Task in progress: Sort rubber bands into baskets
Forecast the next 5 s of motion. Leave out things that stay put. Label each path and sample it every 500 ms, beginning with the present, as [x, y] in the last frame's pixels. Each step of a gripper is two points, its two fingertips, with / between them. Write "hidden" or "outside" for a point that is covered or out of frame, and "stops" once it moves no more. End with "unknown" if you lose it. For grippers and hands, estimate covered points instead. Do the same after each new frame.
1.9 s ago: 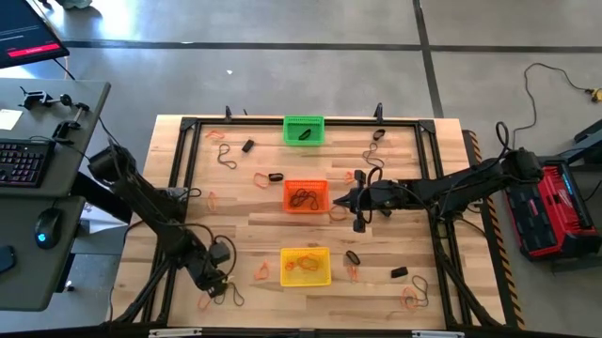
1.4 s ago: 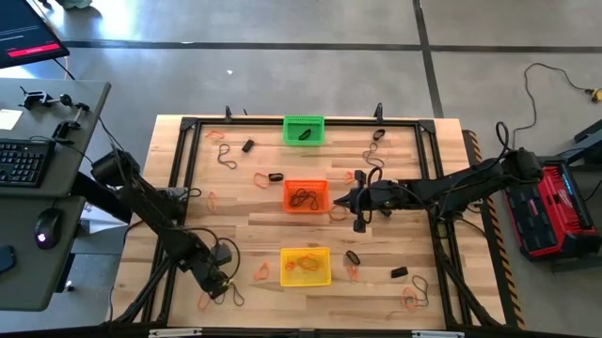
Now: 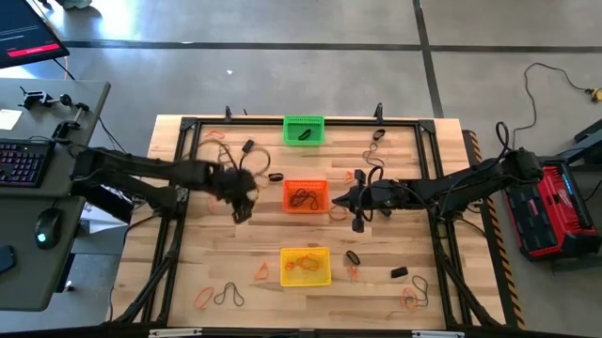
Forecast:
robot's left gripper: [250, 200]/[250, 200] [269, 151]/[269, 151] [290, 126]/[290, 126] [299, 123]/[299, 123] [299, 126]/[299, 126] [298, 123]/[299, 128] [305, 120]/[305, 120] [317, 117]/[317, 117] [326, 119]/[326, 119] [305, 136]/[305, 136] [289, 163]/[289, 163]

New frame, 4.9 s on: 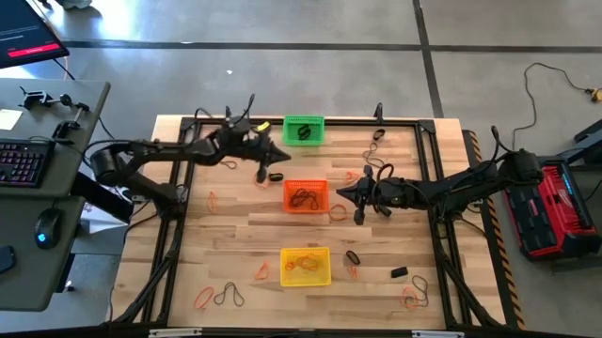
robot's left gripper: [291, 158]/[291, 158] [286, 176]/[286, 176] [286, 179]/[286, 179] [286, 179]/[286, 179] [286, 180]/[286, 180] [286, 180]/[286, 180] [286, 180]/[286, 180] [285, 181]/[285, 181] [285, 181]/[285, 181] [284, 174]/[284, 174] [277, 171]/[277, 171]
robot's right gripper: [337, 192]/[337, 192] [337, 194]/[337, 194] [341, 206]/[342, 202] [359, 230]/[360, 222] [385, 249]/[388, 235] [398, 278]/[398, 260] [398, 285]/[398, 267] [400, 282]/[400, 274] [398, 278]/[398, 278] [375, 249]/[375, 249] [379, 252]/[379, 249]

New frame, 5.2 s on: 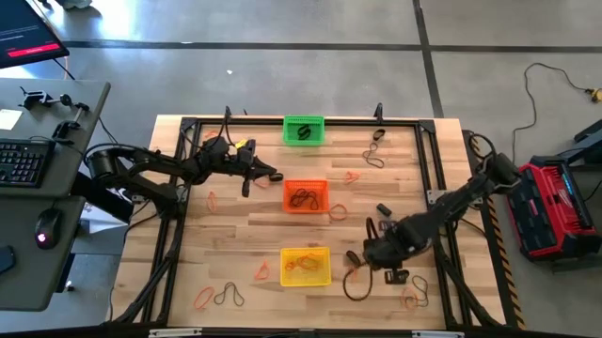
wide black rubber band: [401, 275] hidden hidden hidden hidden hidden hidden hidden hidden hidden [310, 134]
robot's right gripper: [385, 263]/[385, 256] [400, 277]/[400, 270] [398, 278]/[398, 276] [372, 254]/[372, 254] [324, 190]/[324, 190] [313, 145]/[313, 145] [312, 126]/[312, 126] [314, 131]/[314, 130] [313, 128]/[316, 126] [307, 125]/[307, 124] [313, 132]/[313, 132]

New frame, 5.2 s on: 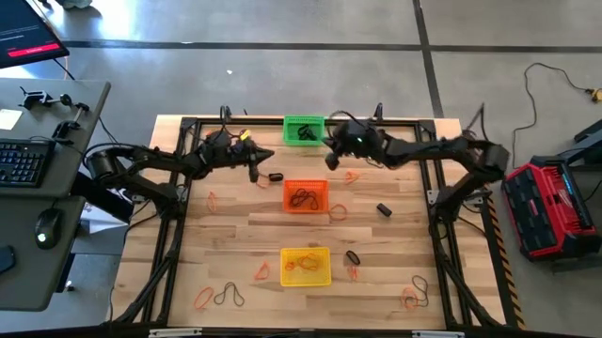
robot's left gripper: [274, 152]/[274, 152] [247, 135]/[247, 135] [224, 131]/[224, 131] [222, 133]/[226, 135] [222, 134]/[226, 137] [217, 134]/[222, 137] [217, 134]/[218, 134] [227, 134]/[227, 134] [250, 136]/[250, 136] [268, 163]/[268, 163] [276, 208]/[276, 208]
robot's right gripper: [322, 140]/[322, 140] [334, 150]/[334, 150] [333, 149]/[333, 149] [332, 149]/[332, 149] [332, 150]/[332, 150] [333, 150]/[333, 150] [333, 150]/[333, 150] [333, 150]/[333, 150] [332, 153]/[332, 153] stops

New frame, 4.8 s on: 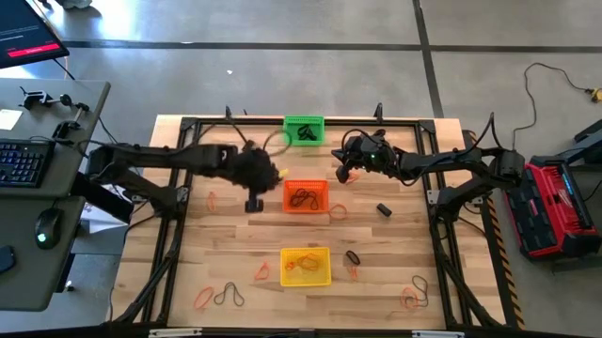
robot's left gripper: [273, 188]/[273, 188] [283, 237]/[283, 237] [291, 247]/[291, 247] [292, 254]/[292, 254] [292, 268]/[292, 268] [296, 269]/[296, 269] [299, 266]/[298, 267] [302, 258]/[296, 261] [296, 246]/[294, 247] [288, 226]/[288, 226] [279, 207]/[279, 207]
robot's right gripper: [332, 153]/[332, 153] [327, 162]/[327, 162] [327, 165]/[327, 165] [328, 164]/[328, 164] [328, 164]/[328, 164] [329, 165]/[329, 165] [329, 165]/[329, 165] [329, 165]/[329, 165] [329, 165]/[329, 165] [329, 166]/[329, 166] [329, 176]/[329, 175]

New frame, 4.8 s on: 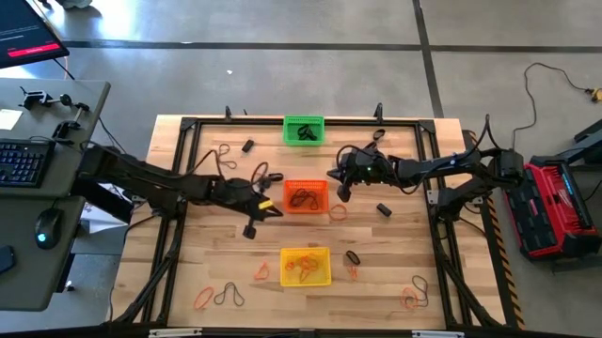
robot's left gripper: [283, 214]/[283, 214] [276, 201]/[276, 201] [277, 196]/[277, 196] [277, 196]/[277, 196] [277, 196]/[277, 196] [276, 196]/[276, 196] [274, 192]/[274, 192] [274, 185]/[274, 185] [274, 180]/[274, 180] stops
robot's right gripper: [327, 174]/[327, 174] [338, 187]/[340, 183] [379, 207]/[383, 201] [383, 211]/[388, 205] [382, 212]/[387, 207] [384, 215]/[389, 210] [363, 198]/[363, 198] [327, 152]/[327, 152] [314, 127]/[314, 127] stops

